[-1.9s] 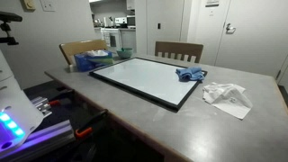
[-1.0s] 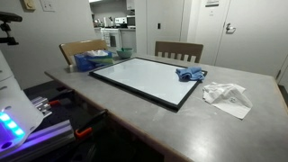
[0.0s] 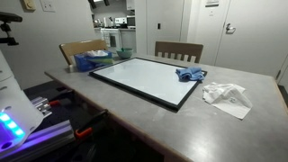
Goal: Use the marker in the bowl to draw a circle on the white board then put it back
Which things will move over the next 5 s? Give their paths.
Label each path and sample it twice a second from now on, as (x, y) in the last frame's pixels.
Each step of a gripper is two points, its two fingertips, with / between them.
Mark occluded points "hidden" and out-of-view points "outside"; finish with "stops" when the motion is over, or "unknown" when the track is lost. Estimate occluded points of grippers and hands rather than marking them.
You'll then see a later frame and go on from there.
gripper: (108, 5)/(96, 8) (111, 5)/(98, 8) (117, 17)/(103, 17) (122, 29)/(108, 27) (126, 37)/(114, 36) (126, 41)/(114, 40) (124, 40)/(113, 40) (126, 45)/(115, 45) (128, 44)/(117, 44) (127, 48)/(117, 47) (126, 50)/(115, 49)

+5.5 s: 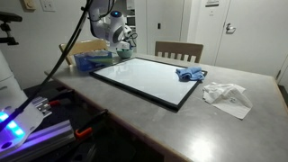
white marker with green cap: (124, 53) (124, 53) (124, 53) hidden hidden hidden (123, 51) (122, 38) (124, 29) (126, 27) (126, 30)
gripper: (127, 50)/(117, 49) (128, 50)/(118, 49) (127, 51)/(119, 50) (127, 51)/(121, 50) (125, 51)/(122, 51) (124, 52)/(122, 51) (123, 48)/(120, 47) (123, 37)/(121, 37) (124, 26)/(122, 27) stops

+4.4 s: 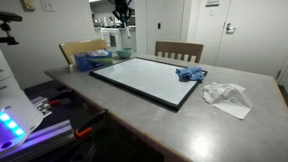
white marker with green cap: (126, 27) (125, 29) (131, 35) (139, 40) (140, 39) (140, 39) (140, 39) (140, 41) (141, 43) (142, 46) (143, 50)
gripper: (127, 26)/(124, 26) (126, 27)/(123, 27) (132, 32)/(129, 32) (141, 39)/(138, 39) (142, 37)/(139, 37) (142, 37)/(139, 37) (141, 37)/(138, 37) (144, 41)/(141, 41) (143, 42)/(141, 42) (143, 44)/(141, 43) (144, 48)/(142, 48)

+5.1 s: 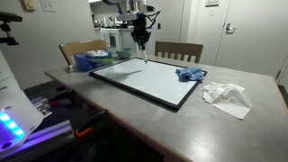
white marker with green cap: (143, 51) (145, 51) (146, 50) (145, 52) (145, 53) (145, 55) (143, 56) (142, 57) (141, 57) (139, 57) (137, 57)
gripper: (144, 49)/(142, 49) (146, 49)/(143, 49) (146, 49)/(144, 49) (146, 51)/(144, 51) (145, 53)/(143, 52) (145, 55)/(143, 54) (145, 56)/(143, 55) (143, 57)/(141, 56) (142, 57)/(140, 56) (140, 57)/(138, 56) (138, 57)/(136, 56)

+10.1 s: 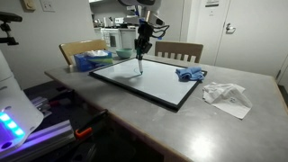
white marker with green cap: (140, 62) (142, 63) (144, 63) (146, 62) (149, 62) (153, 61) (156, 60) (156, 59) (154, 58) (153, 57) (151, 57)
gripper: (141, 60)/(139, 59) (143, 61)/(141, 60) (145, 61)/(143, 60) (147, 61)/(145, 60) (150, 60)/(148, 60) (155, 59)/(152, 59) (158, 58)/(155, 58) (157, 58)/(155, 57) (155, 57)/(152, 56) (154, 56)/(151, 56) (151, 56)/(149, 55)

